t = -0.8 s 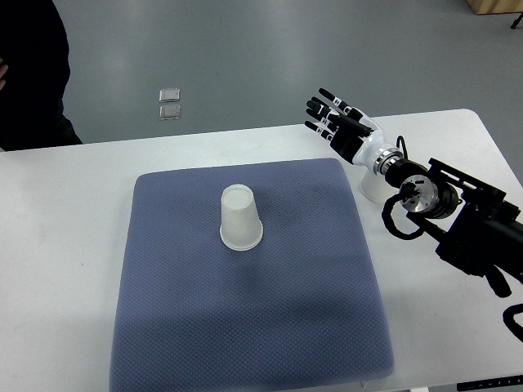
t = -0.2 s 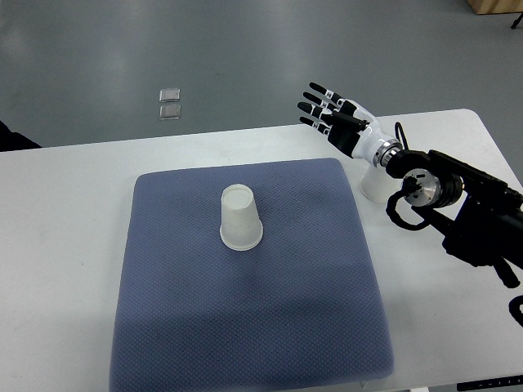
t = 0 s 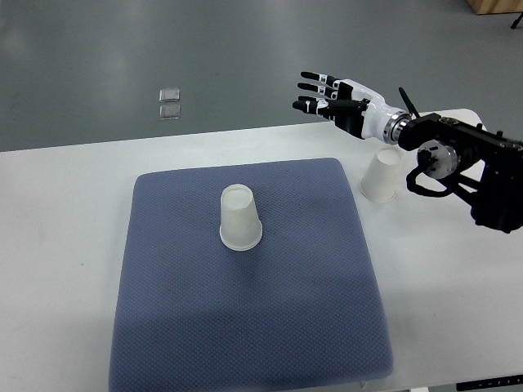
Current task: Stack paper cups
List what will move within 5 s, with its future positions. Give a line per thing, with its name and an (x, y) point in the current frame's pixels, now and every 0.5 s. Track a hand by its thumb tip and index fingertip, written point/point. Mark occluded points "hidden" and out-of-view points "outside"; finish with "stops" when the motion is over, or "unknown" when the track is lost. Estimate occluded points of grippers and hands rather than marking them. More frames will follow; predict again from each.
white paper cup: (382, 175) (382, 175) (382, 175) (382, 175) (382, 175) (382, 175) (382, 175) (382, 175) (381, 173) (378, 149) (339, 110)
black and white robot hand: (319, 109)/(302, 75) (368, 127)/(326, 91) (399, 127)/(355, 91) (431, 126)/(384, 91) (420, 144)/(382, 110) (410, 163)/(380, 128) (401, 178)/(379, 144) (398, 177)/(378, 146) (390, 174)/(373, 147) (386, 149)/(370, 126) (351, 107)/(326, 83)

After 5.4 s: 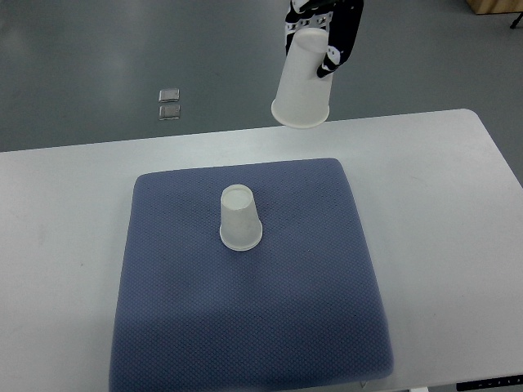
white paper cup: (304, 80) (244, 133) (238, 150) (239, 160) (241, 170) (243, 180) (243, 192) (242, 201) (241, 210) (240, 215) (240, 215)
black and white robot hand: (320, 75)/(288, 51) (254, 129)/(223, 105) (248, 147)/(218, 122) (250, 157)/(222, 133) (251, 167)/(226, 143) (256, 175)/(227, 150) (269, 165)/(237, 137) (288, 126)/(266, 96) (308, 86)/(295, 56) (332, 77)/(325, 50) (349, 100)/(344, 78)

